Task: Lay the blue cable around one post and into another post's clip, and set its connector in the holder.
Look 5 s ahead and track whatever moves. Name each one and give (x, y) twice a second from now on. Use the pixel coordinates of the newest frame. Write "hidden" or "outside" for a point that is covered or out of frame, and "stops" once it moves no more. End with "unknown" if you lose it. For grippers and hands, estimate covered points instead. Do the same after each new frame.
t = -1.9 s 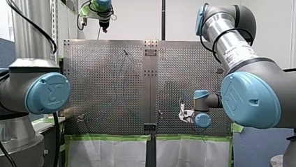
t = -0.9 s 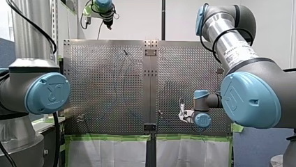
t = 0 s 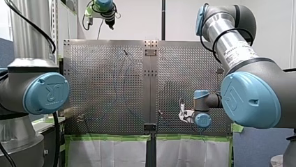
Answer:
robot's left gripper: (112, 23) (112, 23) (113, 25) (123, 34) (129, 48) (135, 67) (142, 84) (136, 103) (132, 113) (138, 116) (144, 111)
robot's right gripper: (194, 114) (194, 114) (194, 114) (194, 114) (193, 114) (194, 113) (194, 114) (192, 110) (191, 111) (185, 109) (179, 108)

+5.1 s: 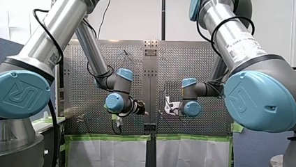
robot's left gripper: (144, 109) (145, 112) (149, 109) (150, 109) (152, 108) (152, 115) (150, 112) (147, 113) (148, 111) (150, 113) (155, 116)
robot's right gripper: (178, 108) (173, 102) (172, 102) (171, 102) (171, 101) (171, 101) (171, 101) (172, 102) (175, 106) (182, 111) (187, 114)

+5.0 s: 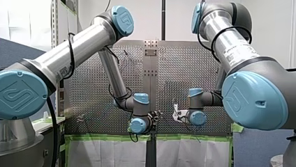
robot's left gripper: (155, 116) (157, 119) (152, 121) (154, 118) (153, 118) (152, 118) (154, 116) (152, 116) (150, 114) (151, 117) (151, 114)
robot's right gripper: (187, 114) (191, 118) (194, 118) (194, 116) (195, 117) (196, 117) (196, 117) (197, 117) (197, 115) (198, 114) (200, 112)

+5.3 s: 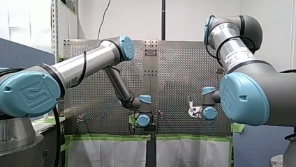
robot's left gripper: (150, 114) (150, 117) (149, 111) (147, 117) (146, 118) (151, 113) (154, 113) (155, 112) (156, 112) (154, 112) (147, 109)

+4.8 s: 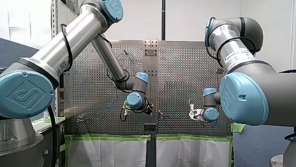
robot's left gripper: (151, 110) (142, 103) (134, 89) (126, 76) (120, 60) (113, 50) (116, 53) (118, 61) (115, 61) (115, 56) (116, 62)

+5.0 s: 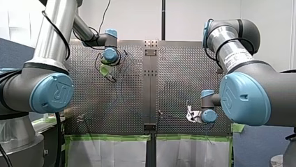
blue cable: (130, 104) (131, 104) (133, 102) (137, 99) (142, 96) (144, 94) stops
robot's right gripper: (200, 117) (201, 115) (200, 106) (199, 87) (201, 70) (208, 60) (217, 67) (227, 69) (233, 68) (226, 70) (220, 69)

